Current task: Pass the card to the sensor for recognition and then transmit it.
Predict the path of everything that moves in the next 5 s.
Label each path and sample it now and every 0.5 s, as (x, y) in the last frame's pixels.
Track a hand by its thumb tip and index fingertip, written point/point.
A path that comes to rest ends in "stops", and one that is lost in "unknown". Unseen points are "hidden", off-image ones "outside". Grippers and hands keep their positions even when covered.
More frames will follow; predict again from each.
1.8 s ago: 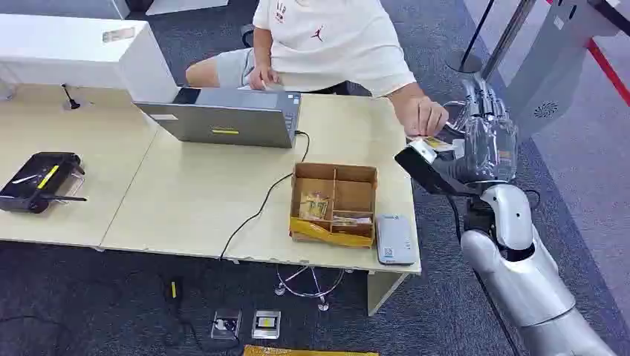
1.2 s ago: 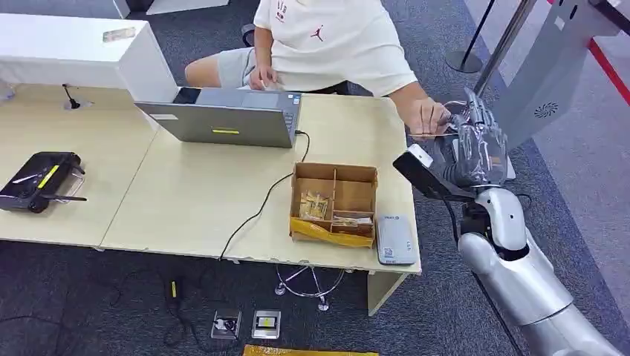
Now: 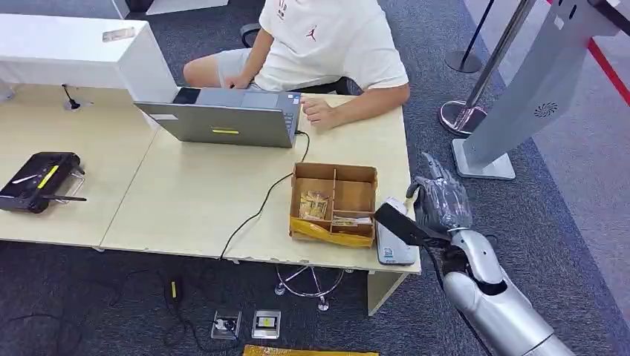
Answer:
yellow printed card: (412, 200) (412, 222) (411, 228) (408, 225) (420, 190) (413, 155) (393, 137) (350, 121) (316, 107) (319, 114) (319, 121)
robot hand: (417, 202)/(408, 192) (417, 225)/(410, 216) (414, 231)/(407, 223) (412, 228)/(405, 221) (426, 193)/(418, 183) (418, 158)/(411, 148) (398, 139)/(391, 128) (396, 140)/(394, 107) (402, 144)/(404, 90) (357, 194)/(384, 140) (348, 237)/(369, 178)
human hand on the right: (303, 102)/(304, 109) (301, 103)/(302, 110) (301, 108)/(302, 115) (308, 112)/(307, 120) (313, 115)/(311, 124) (346, 119)/(354, 137) (369, 124)/(380, 141) (346, 116)/(348, 126) (323, 105)/(319, 114) (316, 106)/(317, 129) (315, 112)/(310, 133)
human hand on the left: (243, 87)/(233, 91) (242, 87)/(231, 91) (242, 87)/(230, 91) (242, 87)/(230, 91) (241, 87)/(229, 91) (240, 87)/(228, 91) (239, 87)/(227, 91) (241, 87)/(230, 91) (243, 87)/(231, 91) (236, 86)/(222, 88) (234, 86)/(217, 87)

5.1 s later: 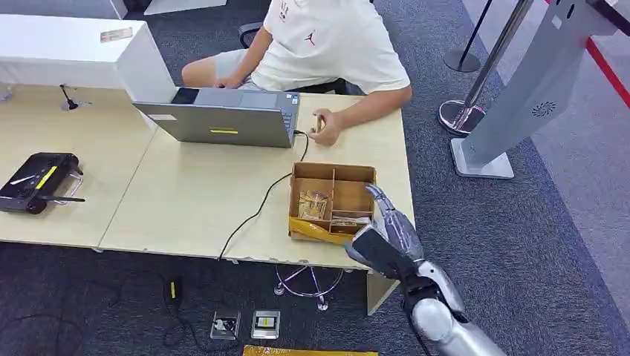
small tan card: (349, 220) (349, 220) (349, 220) (349, 220) (349, 220) (349, 220) (349, 220) (346, 221) (350, 216) (367, 183) (370, 147)
robot hand: (347, 246)/(366, 186) (347, 236)/(359, 178) (333, 231)/(335, 173) (333, 240)/(331, 184) (336, 251)/(333, 196) (339, 248)/(336, 199) (342, 233)/(340, 208) (346, 226)/(340, 217) (353, 221)/(345, 211) (370, 188)/(362, 180) (373, 152)/(365, 144)
human hand on the right: (315, 113)/(309, 134) (321, 116)/(312, 134) (319, 119)/(309, 132) (318, 120)/(308, 132) (317, 120)/(307, 132) (316, 120)/(306, 132) (316, 120)/(307, 132) (317, 120)/(307, 132) (324, 118)/(308, 134) (331, 115)/(319, 132) (348, 111)/(341, 127)

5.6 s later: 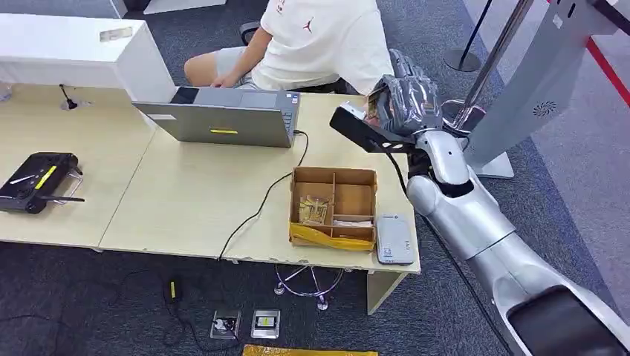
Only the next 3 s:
yellow printed card: hidden hidden hidden (352, 148) (361, 192) (357, 212) (363, 210)
small tan card: (374, 102) (372, 116) (359, 133) (344, 162) (351, 207) (345, 223) (347, 223)
robot hand: (377, 109)/(369, 100) (368, 119)/(368, 93) (370, 125)/(386, 68) (441, 132)/(493, 71) (531, 150)/(625, 97) outside outside
human hand on the right: (368, 106)/(368, 121) (363, 117)/(364, 129) (360, 121)/(356, 133) (358, 141)/(350, 159) (361, 184)/(354, 209) (358, 201)/(356, 232) (363, 201)/(366, 241)

